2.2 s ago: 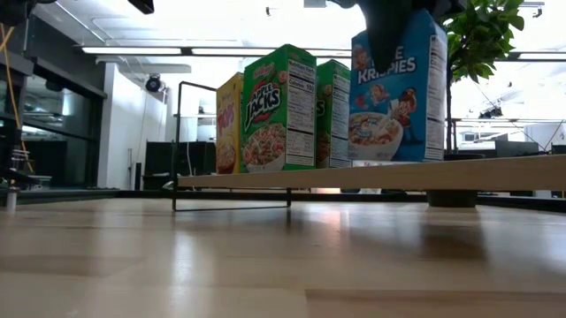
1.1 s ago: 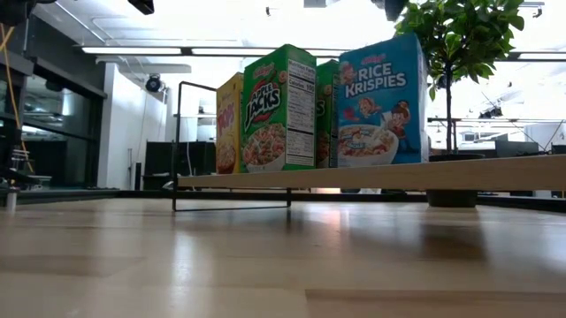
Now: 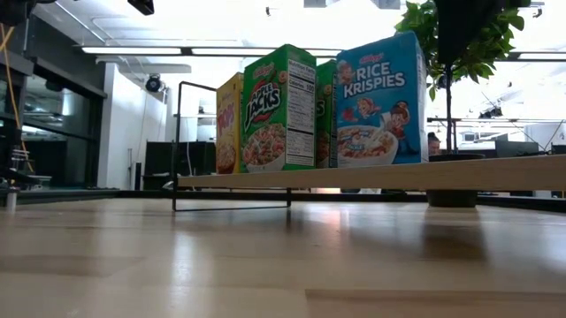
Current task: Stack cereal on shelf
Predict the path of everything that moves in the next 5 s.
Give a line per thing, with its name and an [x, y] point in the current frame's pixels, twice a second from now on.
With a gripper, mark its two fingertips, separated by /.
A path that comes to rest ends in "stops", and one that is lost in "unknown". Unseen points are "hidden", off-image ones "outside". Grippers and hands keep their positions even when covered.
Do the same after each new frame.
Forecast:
robot's right gripper: [440, 67]/[441, 68] [411, 84]/[411, 84] [413, 82]/[413, 82] [418, 80]/[418, 80] [425, 78]/[425, 78] [459, 62]/[459, 62] [353, 37]/[353, 37] outside outside outside outside

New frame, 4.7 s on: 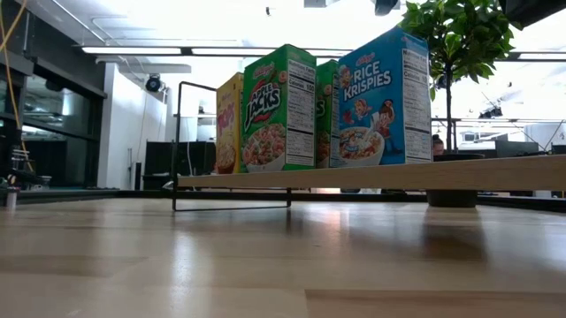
blue Rice Krispies box: hidden hidden hidden hidden hidden hidden hidden [256, 7] [333, 14] [351, 59] [337, 70]
robot's left gripper: outside outside outside outside outside outside outside outside outside [346, 30]/[316, 34] [335, 48]/[306, 53]

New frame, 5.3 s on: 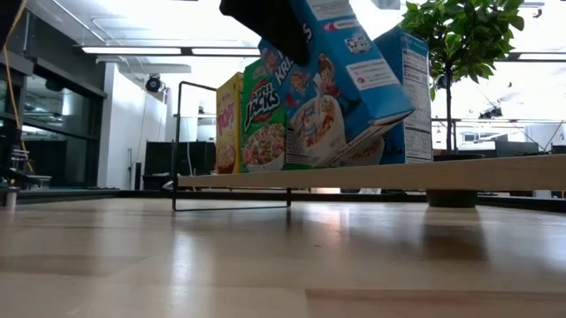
blue Rice Krispies box: [333, 76] [341, 82] [344, 83] [347, 82] [353, 82] stops
robot's left gripper: [335, 56]/[307, 61] [338, 60]/[298, 67] [342, 56]/[300, 67] [342, 47]/[300, 59] [349, 18]/[311, 28] outside/[265, 0] outside outside outside stops

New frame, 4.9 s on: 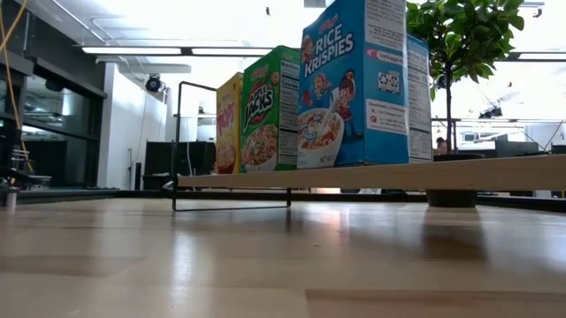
blue Rice Krispies box: [353, 82] [349, 84] [345, 85] [340, 87] [337, 87] stops
robot's left gripper: outside outside outside outside outside outside outside outside [120, 17]/[120, 17] [131, 31]/[131, 31] [131, 30]/[131, 30]
robot's right gripper: outside outside [385, 32]/[385, 32] outside outside outside outside outside outside outside [411, 34]/[411, 34]

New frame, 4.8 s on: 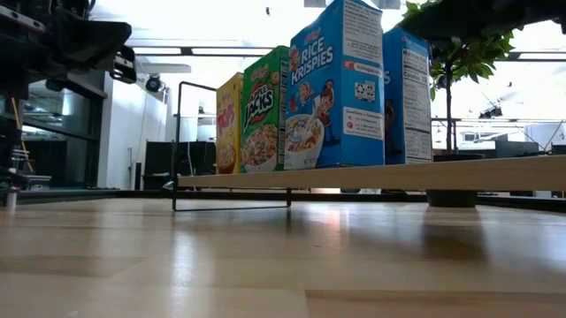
robot's left gripper: [131, 29]/[131, 29] [131, 30]/[131, 30] [131, 30]/[131, 30] [132, 36]/[132, 36] [133, 41]/[133, 41] [126, 34]/[126, 33] outside outside stops
robot's right gripper: [394, 28]/[394, 28] [433, 17]/[433, 17] [442, 39]/[442, 39] [454, 62]/[454, 62] [452, 71]/[452, 71] stops

